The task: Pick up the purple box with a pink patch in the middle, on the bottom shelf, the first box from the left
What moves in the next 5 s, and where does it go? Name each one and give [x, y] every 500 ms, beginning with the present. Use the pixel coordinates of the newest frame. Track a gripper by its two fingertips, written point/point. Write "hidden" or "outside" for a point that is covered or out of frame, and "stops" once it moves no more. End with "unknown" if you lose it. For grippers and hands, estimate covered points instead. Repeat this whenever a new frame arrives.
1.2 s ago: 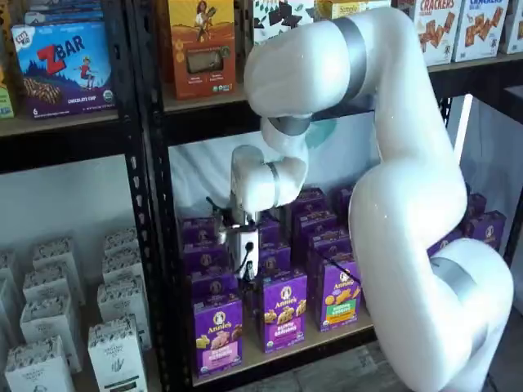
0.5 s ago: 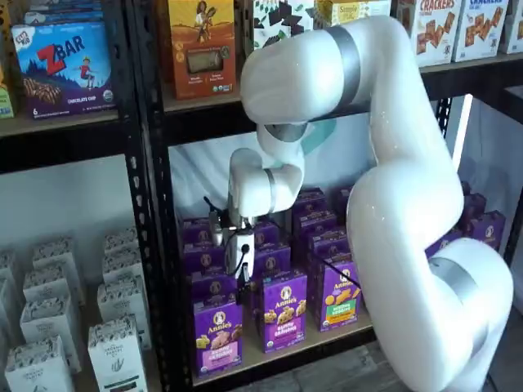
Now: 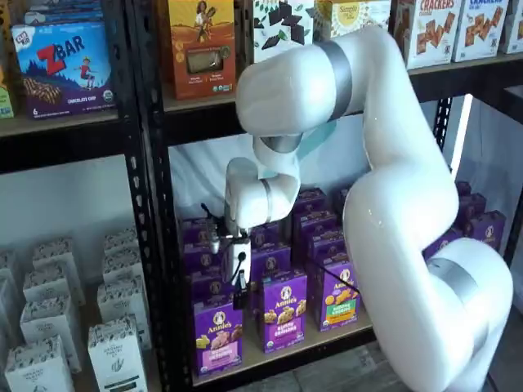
robot gripper: [239, 310]/[233, 292] [237, 317]/[231, 299] [235, 323]/[229, 305] [235, 326]/[229, 308] [235, 329]/[229, 311] [235, 331]/[229, 313] [236, 331]/[230, 316] [236, 331]/[232, 321] stops

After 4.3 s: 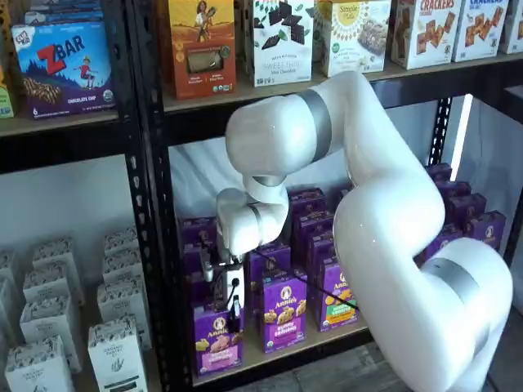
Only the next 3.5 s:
purple box with pink patch: [217, 340] [221, 340] [225, 341] [230, 339] [237, 336] [244, 333] [250, 332] [256, 332]
robot gripper: [234, 332]/[230, 323] [237, 331]/[234, 322] [240, 330]/[237, 321] [245, 327]/[242, 317] [253, 322]/[249, 313] [260, 318]/[256, 309] [267, 317]/[263, 308] [273, 316]/[269, 307]

